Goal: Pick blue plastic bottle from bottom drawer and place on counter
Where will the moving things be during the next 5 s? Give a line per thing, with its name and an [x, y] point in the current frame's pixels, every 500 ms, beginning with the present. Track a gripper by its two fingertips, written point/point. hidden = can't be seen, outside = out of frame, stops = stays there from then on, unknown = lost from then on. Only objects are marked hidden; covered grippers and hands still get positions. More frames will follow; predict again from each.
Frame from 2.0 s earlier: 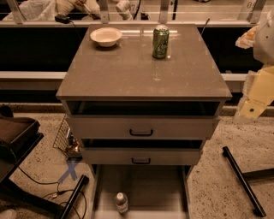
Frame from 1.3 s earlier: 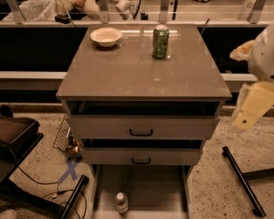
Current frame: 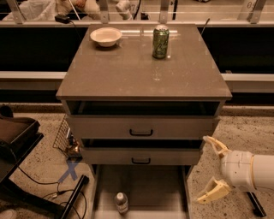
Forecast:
robot gripper: [204, 138]/[195, 201] [202, 138]/[194, 201] [200, 140]/[191, 202] [188, 154]/[178, 211] [174, 168]/[167, 217] [165, 178]/[160, 217] [163, 182]/[157, 217] [155, 183]/[150, 217] [147, 183]/[143, 217] [137, 186]/[134, 217] [130, 191]/[126, 217]

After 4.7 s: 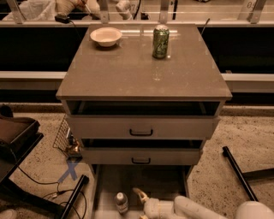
clear plastic bottle with white cap: [122, 203] [122, 203] [122, 203] [121, 203] [122, 207] [124, 211] stops
robot gripper: [134, 189]/[130, 217] [127, 192]/[124, 217] [125, 192]/[122, 217] [121, 191]/[117, 217] [113, 192]/[110, 217] [107, 194]/[105, 216] [107, 193]/[104, 217] [109, 190]/[106, 217] [113, 186]/[109, 217] [115, 182]/[113, 217] [118, 180]/[119, 217]

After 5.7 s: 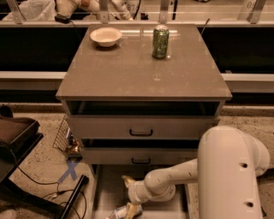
robot gripper: [123, 177]/[128, 217] [124, 178]/[129, 217] [118, 181]/[125, 217] [110, 185]/[119, 217] [106, 187]/[116, 217] [107, 190]/[116, 217] [109, 194]/[117, 217] [112, 198]/[119, 217] [114, 204]/[120, 217] [116, 209]/[119, 217] [116, 211]/[119, 217]

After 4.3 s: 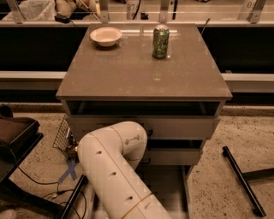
clear plastic bottle with white cap: hidden hidden hidden hidden hidden hidden hidden [133, 204] [142, 198] [150, 194] [150, 192]
robot gripper: [116, 209]/[119, 217] [116, 210]/[119, 217] [116, 211]/[119, 217] [116, 211]/[119, 217] [115, 210]/[118, 217] [115, 206]/[118, 217] [121, 200]/[124, 216] [125, 195]/[128, 212] [131, 189]/[135, 207] [138, 184]/[142, 203] [138, 182]/[141, 202]

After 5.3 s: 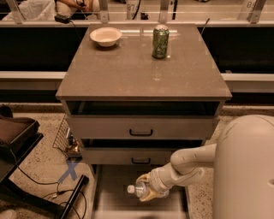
clear plastic bottle with white cap: [149, 191] [150, 182] [155, 174] [162, 169] [155, 159] [149, 144] [149, 131] [156, 109] [159, 82] [159, 54] [161, 39]
robot gripper: [137, 181]/[140, 200] [138, 171]/[141, 190] [144, 160]/[144, 180] [151, 154]/[150, 176] [146, 143]/[143, 164] [142, 126]/[136, 148] [146, 112]/[137, 132] [155, 90]/[144, 110] [160, 62]/[146, 82] [162, 34]/[146, 54] [167, 20]/[151, 39]

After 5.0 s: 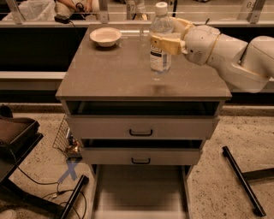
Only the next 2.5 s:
clear plastic bottle with white cap: [161, 39] [166, 45] [170, 52] [171, 55] stops
robot gripper: [167, 20]/[151, 39] [172, 27]/[156, 42] [176, 37]/[161, 49] [178, 42]/[164, 53] stops

